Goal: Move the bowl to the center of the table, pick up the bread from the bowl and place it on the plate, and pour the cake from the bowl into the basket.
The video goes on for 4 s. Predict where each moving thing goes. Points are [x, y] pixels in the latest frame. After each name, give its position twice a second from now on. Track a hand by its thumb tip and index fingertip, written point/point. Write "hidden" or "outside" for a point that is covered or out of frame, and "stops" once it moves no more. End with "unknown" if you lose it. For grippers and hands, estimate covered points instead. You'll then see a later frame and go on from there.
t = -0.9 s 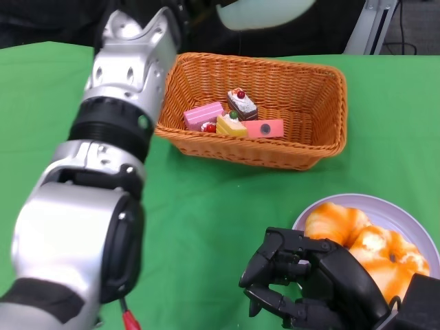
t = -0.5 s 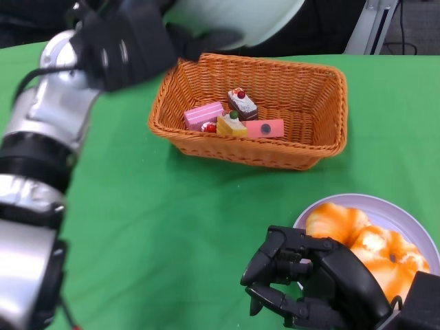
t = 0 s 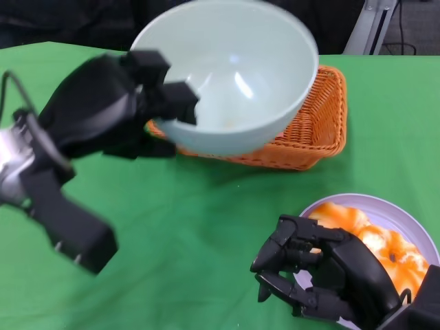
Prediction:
pale green bowl: [223, 77] [168, 159] [158, 254] [161, 256] [165, 250] [169, 245] [173, 241] stops
left robot hand: [176, 149]/[194, 124] [118, 225]/[134, 210] [101, 320]/[118, 311] [117, 325]/[129, 317] [124, 327]/[149, 284] [132, 329]/[168, 252] [141, 326]/[183, 232] [157, 304]/[183, 265] [172, 282]/[182, 297]
right robot hand: [256, 276]/[261, 301] [269, 260]/[271, 283] [280, 249]/[278, 274] [286, 245]/[279, 272] [285, 245]/[278, 273] [285, 246]/[278, 274] [284, 249]/[277, 277] [282, 263]/[278, 288] [281, 276]/[279, 299]

